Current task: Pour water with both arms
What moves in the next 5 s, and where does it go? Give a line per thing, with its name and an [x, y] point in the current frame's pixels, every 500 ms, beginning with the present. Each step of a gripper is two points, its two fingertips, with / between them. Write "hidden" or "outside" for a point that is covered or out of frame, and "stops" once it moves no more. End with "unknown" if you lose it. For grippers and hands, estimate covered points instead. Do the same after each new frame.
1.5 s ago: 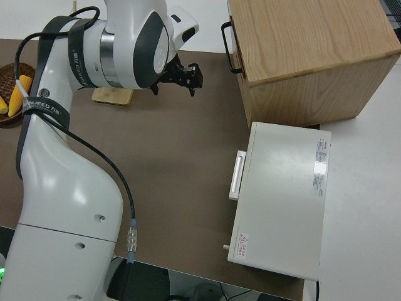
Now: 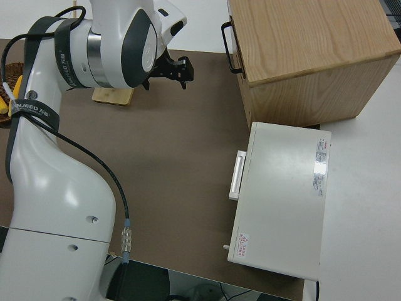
robot's right gripper: [174, 77]/[141, 82] [145, 55]/[116, 72] [120, 47]/[100, 71] [117, 53]/[100, 76] [117, 47]/[103, 71] [118, 45]/[104, 68] [119, 46]/[107, 68] [117, 46]/[106, 65] [117, 50]/[110, 62] [116, 53]/[110, 62] [115, 54]/[112, 59]

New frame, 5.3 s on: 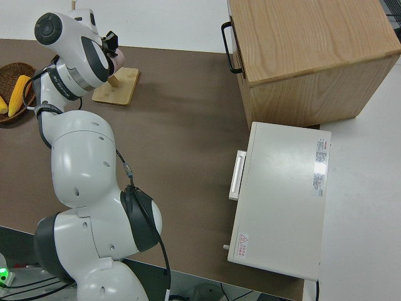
pink mug: [110, 62] [110, 63] [110, 64] [111, 64] [111, 64] [112, 64] [112, 64] [118, 61] [129, 57] [139, 53] [132, 68]
robot's right gripper: [115, 54]/[113, 58] [115, 54]/[114, 55] [115, 54]/[114, 55] [117, 54]/[116, 55] [117, 55]/[116, 56] [117, 55]/[116, 56] [117, 55]/[116, 56] [119, 54]/[118, 55] [127, 44]/[127, 45] [148, 41]/[148, 42] [164, 62]/[163, 63]

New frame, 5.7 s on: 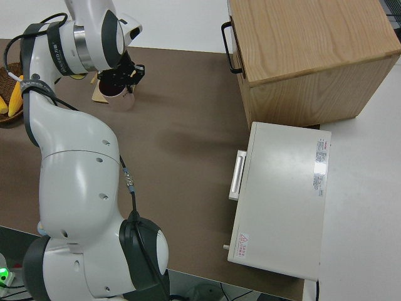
pink mug: [117, 94] [89, 98] [60, 102] [34, 106] [35, 116] [36, 122] [36, 127] [37, 131] stops
robot's right gripper: [134, 91]/[133, 91] [76, 100]/[75, 100] [49, 101]/[48, 100] [36, 116]/[36, 115] [40, 126]/[39, 125] [43, 134]/[42, 133] [45, 141]/[44, 139] [48, 143]/[38, 133] [42, 143]/[25, 127] [51, 134]/[31, 121] [80, 120]/[56, 117]

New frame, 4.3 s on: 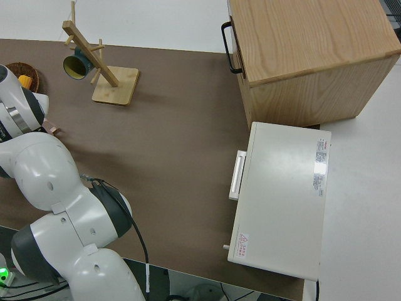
clear water bottle: hidden hidden hidden [0, 150] [4, 153] [7, 155] hidden hidden hidden hidden hidden
robot's left gripper: outside outside outside outside outside [4, 148]/outside [8, 150]/outside [13, 153]/[2, 148] [10, 155]/outside [11, 153]/[0, 149] [10, 158]/outside
robot's right gripper: [43, 139]/[26, 123] [67, 127]/[45, 119] [98, 109]/[74, 112] [142, 92]/[117, 102] [179, 88]/[151, 95] [192, 87]/[162, 92] [186, 85]/[153, 89] [187, 85]/[153, 88] [183, 85]/[149, 89] stops

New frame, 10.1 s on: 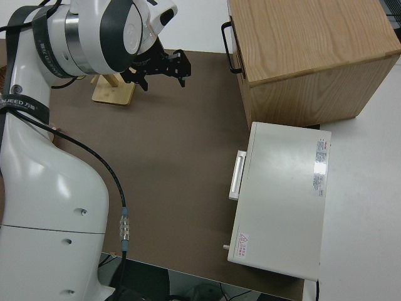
robot's left gripper: [11, 156]/outside outside outside outside outside outside outside outside outside outside outside

